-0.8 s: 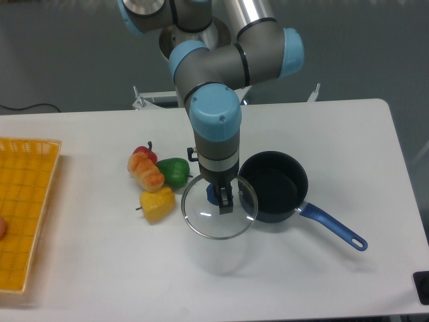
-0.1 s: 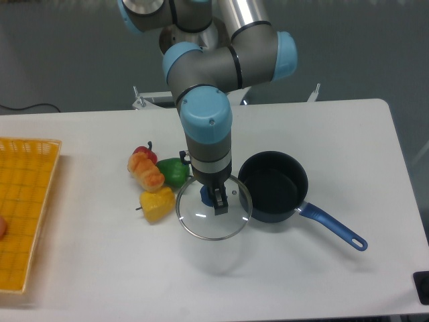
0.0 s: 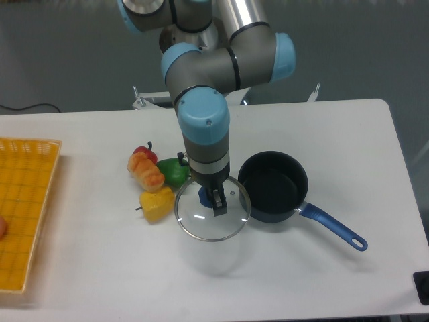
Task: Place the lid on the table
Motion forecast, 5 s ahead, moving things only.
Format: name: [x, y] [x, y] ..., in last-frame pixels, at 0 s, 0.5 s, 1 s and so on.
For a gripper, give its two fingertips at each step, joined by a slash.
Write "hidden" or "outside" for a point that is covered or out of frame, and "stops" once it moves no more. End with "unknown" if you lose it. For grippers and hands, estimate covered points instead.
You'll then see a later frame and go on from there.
glass lid with blue knob: [212, 208] [202, 216] [198, 223] [197, 227] [198, 232] stops
gripper: [216, 207]/[211, 187] [205, 216]/[198, 197] [202, 224]/[194, 206] [201, 228]/[194, 209] [202, 235]/[196, 216] stops

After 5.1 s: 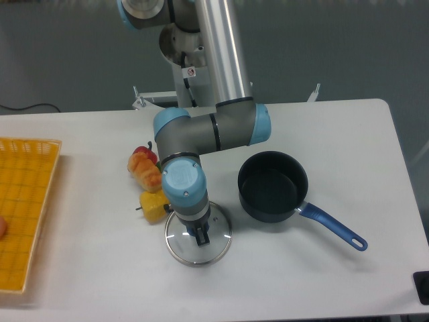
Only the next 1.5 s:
gripper: [202, 235]/[196, 217] [202, 236]/[196, 217] [201, 238]/[194, 215] [202, 242]/[193, 209]

